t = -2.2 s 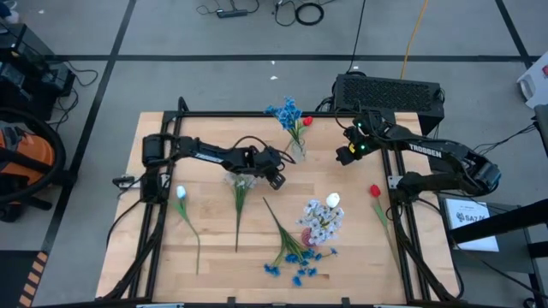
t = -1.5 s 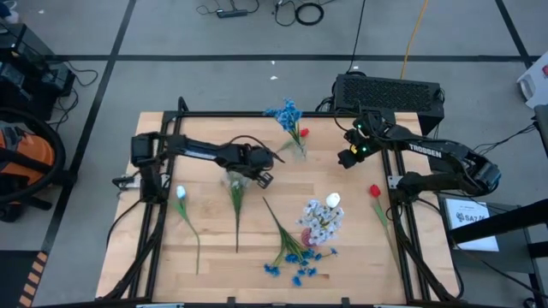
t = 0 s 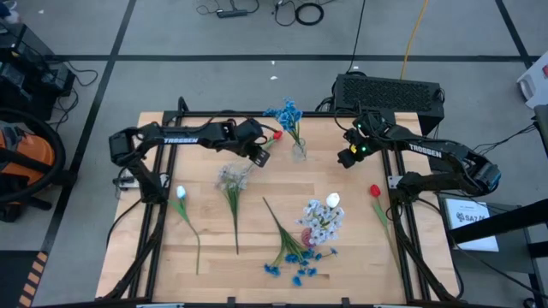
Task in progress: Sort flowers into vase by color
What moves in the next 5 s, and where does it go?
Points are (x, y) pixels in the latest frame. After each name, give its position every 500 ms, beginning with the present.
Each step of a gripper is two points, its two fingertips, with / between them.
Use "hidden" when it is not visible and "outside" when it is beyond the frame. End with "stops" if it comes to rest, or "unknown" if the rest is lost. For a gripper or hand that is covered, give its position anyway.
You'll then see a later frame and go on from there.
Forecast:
red tulip: (261, 153) (261, 153) (261, 153) (259, 150) (257, 145) (249, 124) (233, 104) (241, 118) (277, 127) (298, 125) (303, 133)
robot's left gripper: (256, 150)/(260, 153) (258, 157)/(263, 160) (260, 155)/(264, 158) (257, 151)/(262, 154) (257, 156)/(258, 157) (248, 124)/(248, 124) (241, 102)/(241, 102) (256, 132)/(256, 132) (284, 128)/(284, 128) (301, 121)/(301, 121) (306, 127)/(306, 128)

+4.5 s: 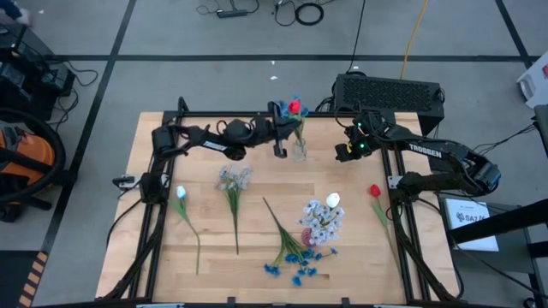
red tulip: (298, 125) (303, 133) (304, 132) (303, 131) (306, 131) (311, 127) (318, 125) stops
robot's left gripper: (301, 121)/(301, 121) (306, 127)/(306, 128) (306, 127)/(306, 128) (306, 130)/(306, 131) (306, 128)/(306, 131) (305, 127)/(305, 130) (305, 125)/(306, 128) (302, 142)/(302, 145) (283, 140)/(284, 143) (276, 146)/(277, 149) (274, 148)/(275, 151)
robot's right gripper: (335, 159)/(335, 159) (335, 159)/(335, 159) (335, 159)/(335, 159) (335, 159)/(335, 159) (335, 159)/(335, 159) (335, 159)/(335, 159) (337, 161)/(337, 161) (356, 161)/(356, 161) (373, 173)/(373, 173) (372, 182)/(373, 182) (375, 196)/(381, 192)

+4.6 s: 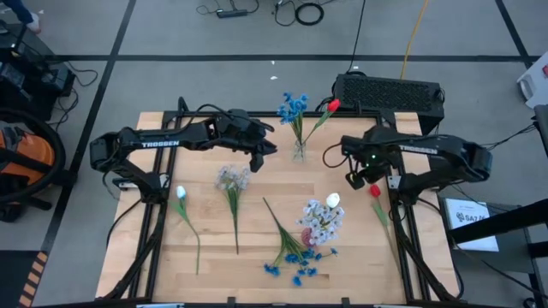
red tulip: (384, 223) (384, 223) (384, 223) (384, 223) (383, 223) (351, 192) (336, 153) (330, 127) (318, 120) (311, 119) (312, 118)
robot's left gripper: (275, 147)/(276, 150) (274, 148)/(275, 151) (274, 147)/(275, 151) (274, 147)/(275, 151) (274, 147)/(275, 151) (271, 148)/(272, 151) (270, 145)/(271, 148) (267, 139)/(268, 142) (261, 137)/(262, 140) (255, 136)/(255, 139) (254, 135)/(255, 138)
robot's right gripper: (372, 184)/(373, 184) (373, 198)/(380, 193) (377, 204)/(382, 199) (381, 214)/(386, 209) (375, 212)/(376, 212) (343, 183)/(343, 183) (341, 145)/(341, 145) (330, 119)/(330, 119) (316, 113)/(316, 113) (309, 107)/(309, 107) (313, 110)/(313, 110)

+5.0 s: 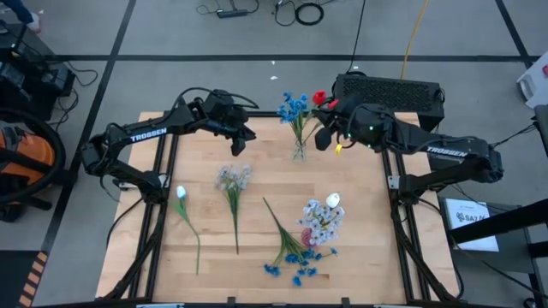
red tulip: (318, 125) (319, 126) (320, 126) (325, 128) (334, 130) stops
red tulip: (312, 118) (307, 122) (302, 125) (300, 129) (304, 133) stops
clear glass vase: (299, 151) (299, 151) (300, 151) (303, 151) (311, 151) stops
blue flower bunch: (295, 116) (295, 116) (296, 116) (301, 116) (312, 114) stops
robot's left gripper: (254, 135)/(255, 138) (254, 135)/(255, 138) (255, 136)/(255, 139) (252, 138)/(253, 141) (252, 139)/(253, 142) (251, 142)/(251, 145) (254, 149)/(255, 152) (246, 167)/(248, 169) (229, 182)/(230, 182) (232, 200)/(239, 201) (228, 207)/(236, 208)
robot's right gripper: (313, 110)/(313, 110) (311, 114)/(312, 114) (299, 124)/(299, 124) (299, 124)/(299, 124) (305, 129)/(311, 125) (318, 123)/(328, 117) (333, 154)/(334, 153) (356, 179)/(356, 179) (351, 186)/(351, 186) stops

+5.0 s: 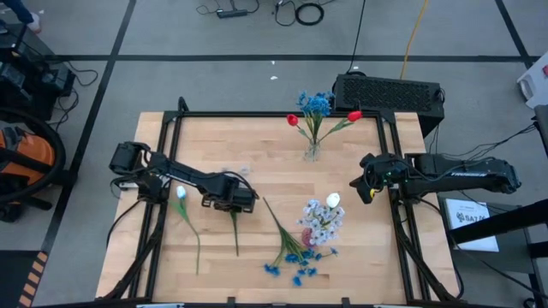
white flower bunch: (233, 196) (256, 185) (274, 177) (275, 185) (276, 194) (278, 201) (284, 203) (295, 203) (303, 204) (310, 205) (316, 207)
robot's left gripper: (228, 207)/(236, 208) (255, 195)/(256, 195) (279, 181)/(279, 182) (280, 194)/(280, 195) (288, 206)/(288, 207) (297, 209)/(297, 210) (301, 211)/(301, 212) (308, 208)/(308, 209) (311, 208)/(311, 209) (320, 214)/(320, 214) (319, 217)/(319, 217)
robot's right gripper: (349, 185)/(349, 185) (349, 185)/(349, 185) (350, 185)/(350, 185) (350, 185)/(350, 185) (350, 185)/(350, 185) (350, 185)/(350, 185) (350, 185)/(350, 185) (350, 185)/(350, 185) (359, 195)/(359, 195) (357, 194)/(357, 194) (356, 191)/(356, 191)

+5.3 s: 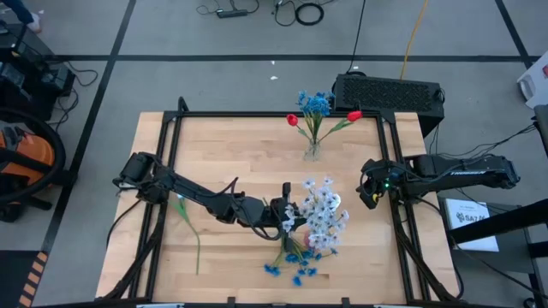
pink vase: (313, 239) (313, 239) (313, 240) (316, 243) (322, 245) stops
white flower bunch: (324, 228) (324, 228) (322, 232) (325, 233) (335, 233) stops
robot's left gripper: (318, 218)/(318, 219) (317, 220)/(317, 221) (317, 225)/(317, 225) (316, 227)/(316, 228) (315, 217)/(315, 227) (301, 212)/(302, 222) (259, 199)/(263, 208) (200, 206)/(206, 207) (189, 221)/(194, 222) (191, 227)/(195, 226) (190, 228)/(194, 227)

